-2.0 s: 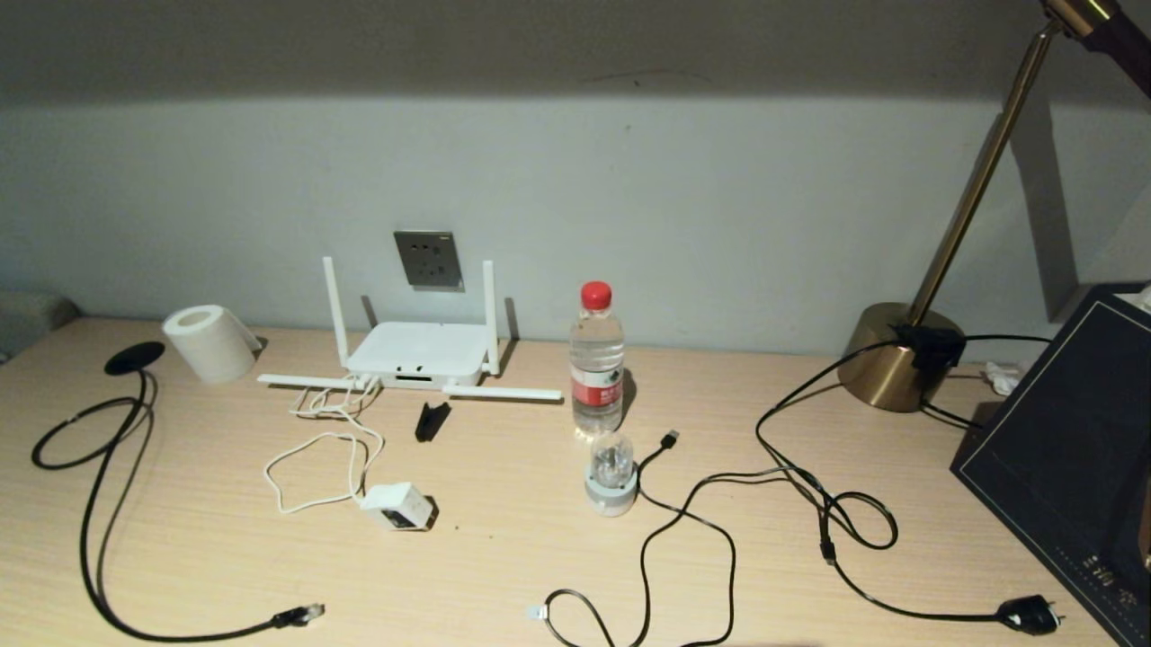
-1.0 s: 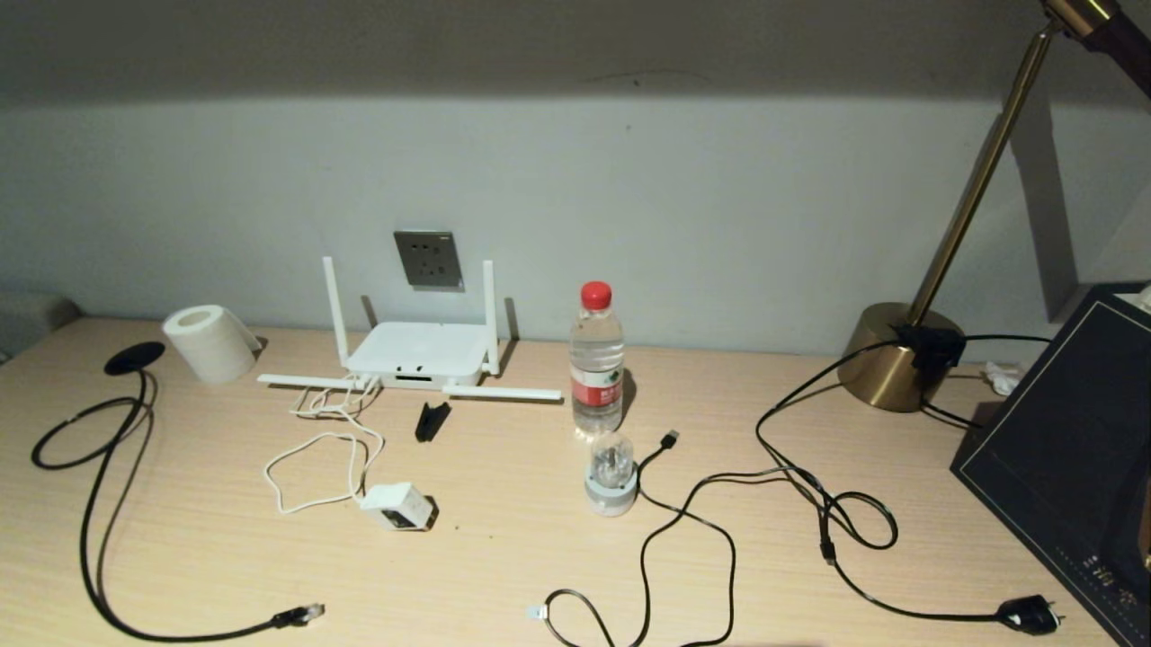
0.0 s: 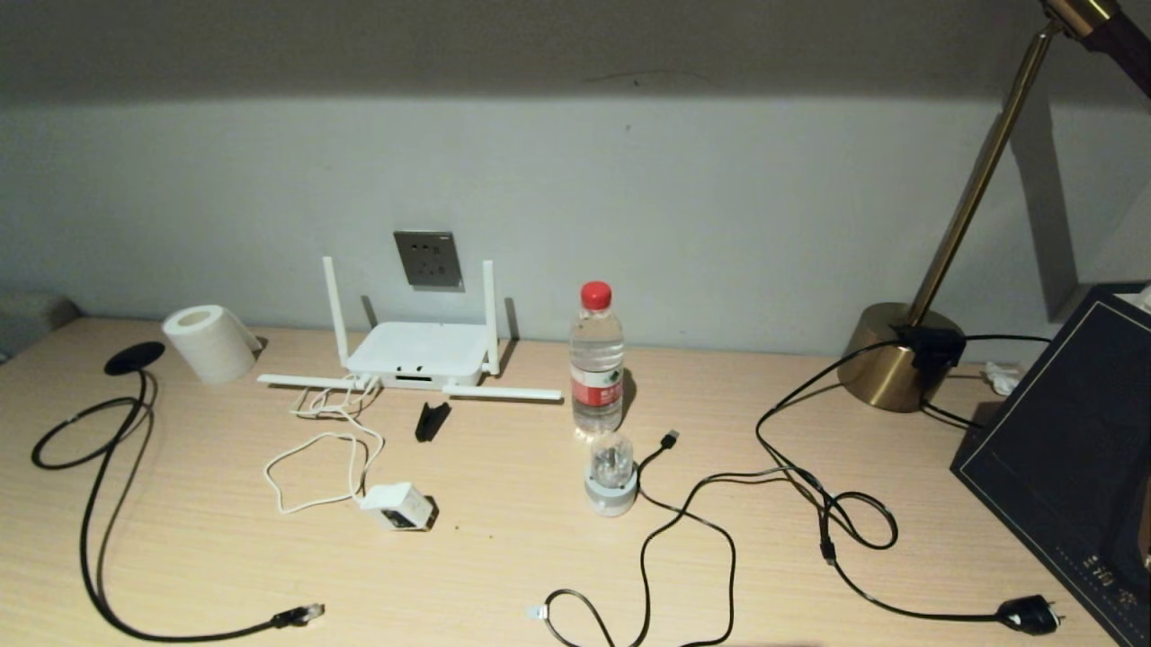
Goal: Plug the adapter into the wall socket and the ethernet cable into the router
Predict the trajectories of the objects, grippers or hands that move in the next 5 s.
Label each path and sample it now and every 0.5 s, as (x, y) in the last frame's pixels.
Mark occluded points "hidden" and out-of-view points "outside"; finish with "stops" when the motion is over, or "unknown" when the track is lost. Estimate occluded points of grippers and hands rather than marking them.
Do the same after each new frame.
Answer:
robot's left gripper: outside outside outside outside (63, 635) (239, 553) (344, 428) (345, 462) (340, 484) (357, 487) (366, 505)

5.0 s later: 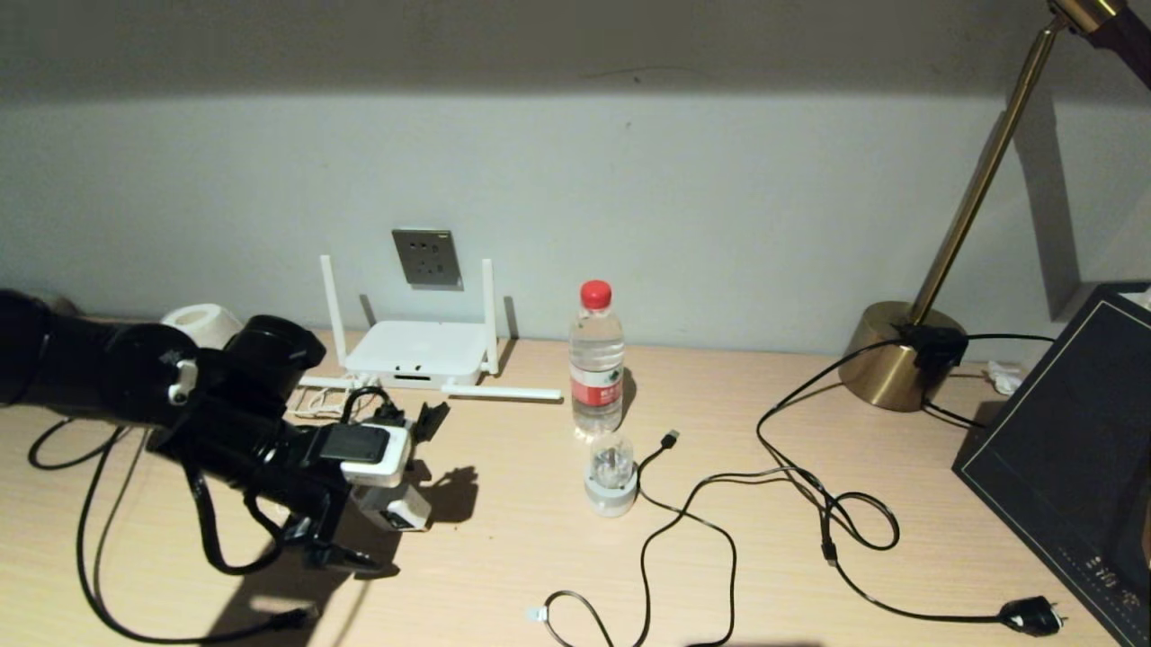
white power adapter: (397, 507) (397, 507) (404, 498) (397, 449) (382, 372) (366, 296) (367, 284) (385, 296) (395, 295) (399, 285) (402, 281)
robot's left gripper: (366, 505) (369, 516) (375, 518) (388, 399) (332, 332) (347, 304) (360, 290) (381, 302) (388, 304) (393, 288) (394, 285)

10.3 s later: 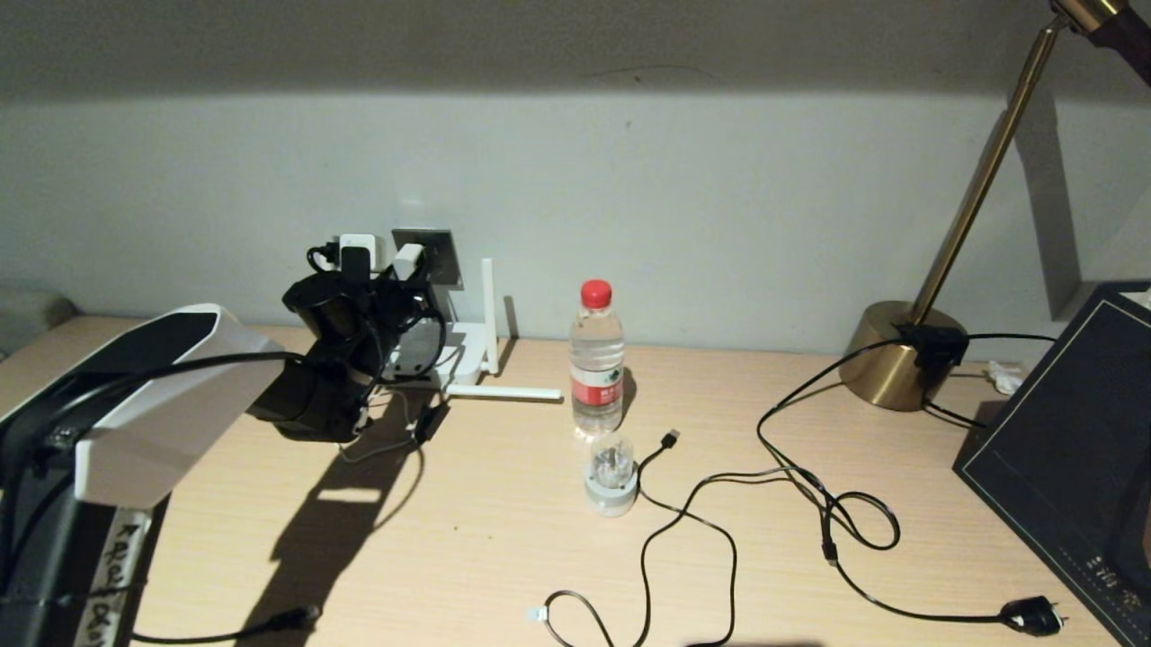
robot's left gripper: (405, 269) (406, 269) (406, 265) (407, 267) (411, 267) (413, 270) (413, 271) (413, 272) (412, 270) (413, 289) (387, 318)

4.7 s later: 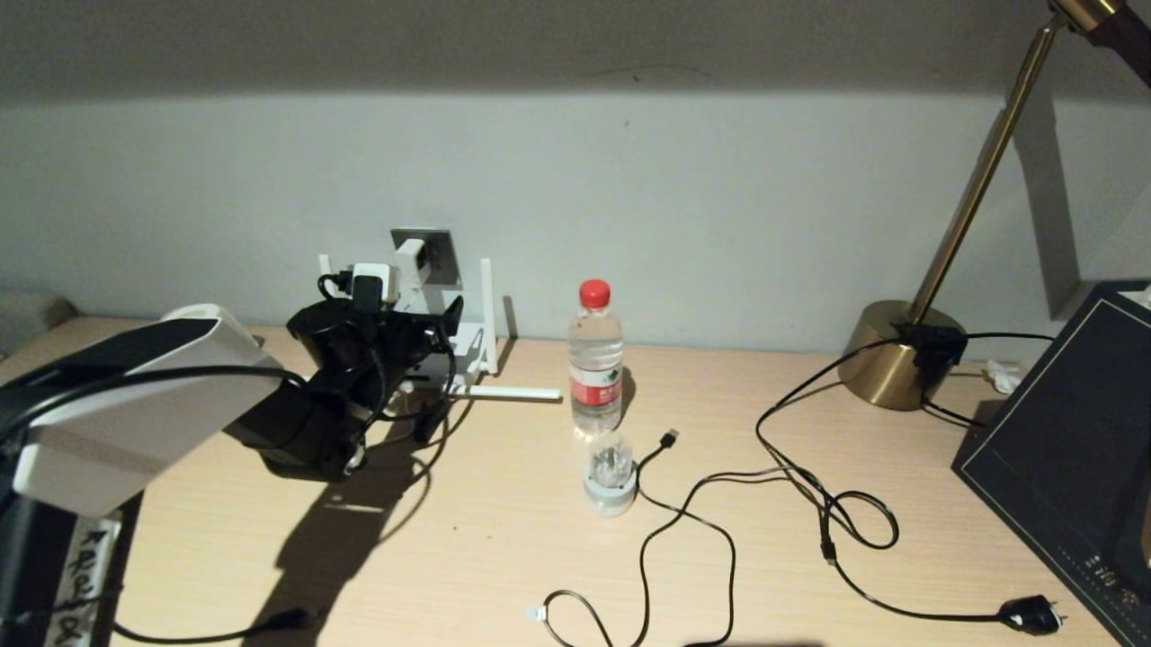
robot's left gripper: (410, 302) (370, 325) (296, 354) (229, 481) (210, 579) (196, 580) (212, 603) (225, 613) (236, 616) stops

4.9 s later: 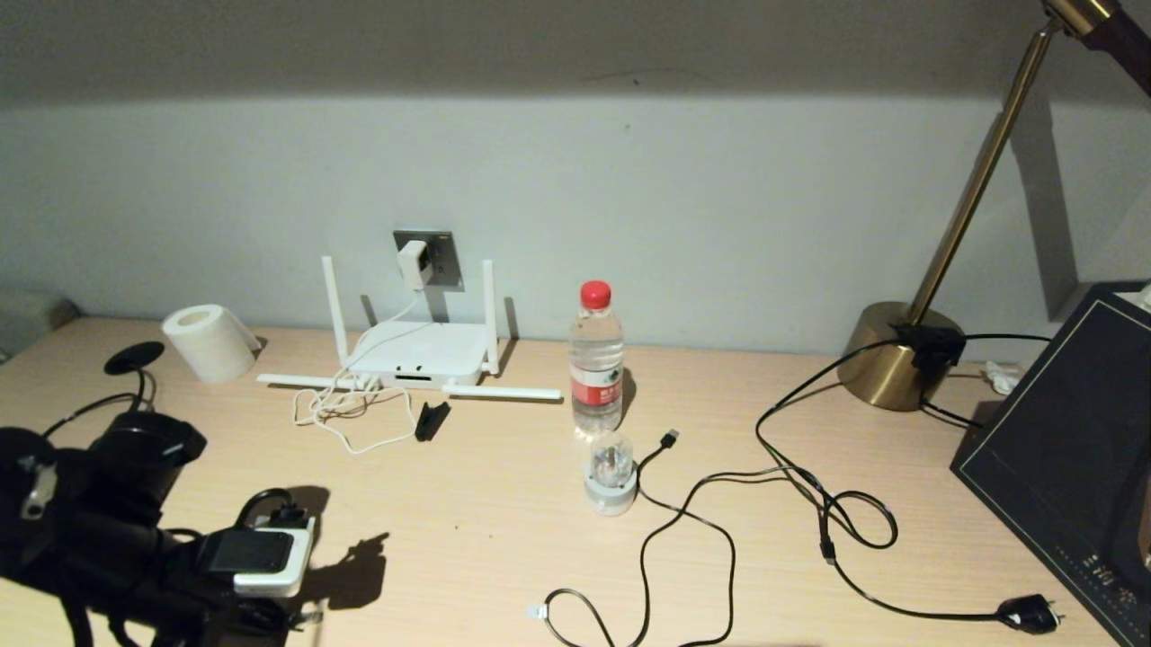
black ethernet cable: (122, 510) (129, 482) (174, 436) (222, 389) (251, 365) (269, 363) (283, 363) (289, 365) stops
robot's left gripper: (235, 621) (249, 564) (301, 377) (386, 305) (446, 295) (496, 285) (520, 281) (530, 278) (548, 290) stops
robot's right gripper: outside outside outside (1062, 416) (825, 326) (663, 292) (646, 300) (638, 305) (633, 300) (627, 300) (622, 305)

